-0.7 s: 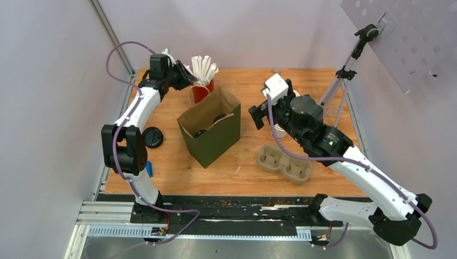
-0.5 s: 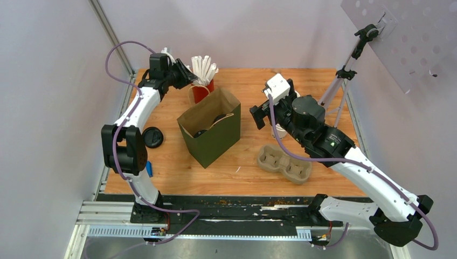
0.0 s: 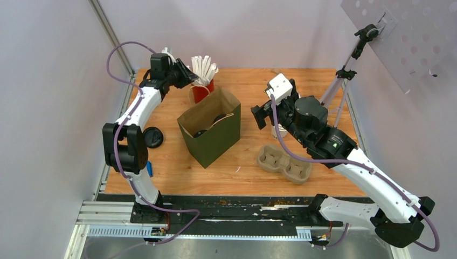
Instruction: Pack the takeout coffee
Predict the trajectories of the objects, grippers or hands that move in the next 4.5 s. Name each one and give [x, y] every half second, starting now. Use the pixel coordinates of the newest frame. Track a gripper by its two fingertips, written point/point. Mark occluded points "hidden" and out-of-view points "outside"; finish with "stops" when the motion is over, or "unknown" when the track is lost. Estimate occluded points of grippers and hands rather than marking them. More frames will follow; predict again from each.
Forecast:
white wrapped straw: [199, 82] [199, 81] [198, 79] [205, 65] [212, 51] [207, 86] [207, 99] [202, 117] [201, 123] [201, 123]
robot's left gripper: [194, 79]/[197, 76] [196, 77]/[196, 77] [193, 71]/[193, 71] [183, 48]/[183, 48] [190, 44]/[190, 44] [186, 87]/[186, 87] [188, 95]/[188, 95] [183, 106]/[195, 102] [174, 118]/[190, 117] [167, 113]/[183, 115]
robot's right gripper: [252, 108]/[274, 91] [253, 108]/[275, 91] [252, 107]/[275, 91] [249, 107]/[271, 90] [247, 105]/[268, 89] [251, 102]/[274, 87] [253, 104]/[277, 91] [258, 112]/[282, 100] [276, 115]/[302, 106] [285, 117]/[311, 115]

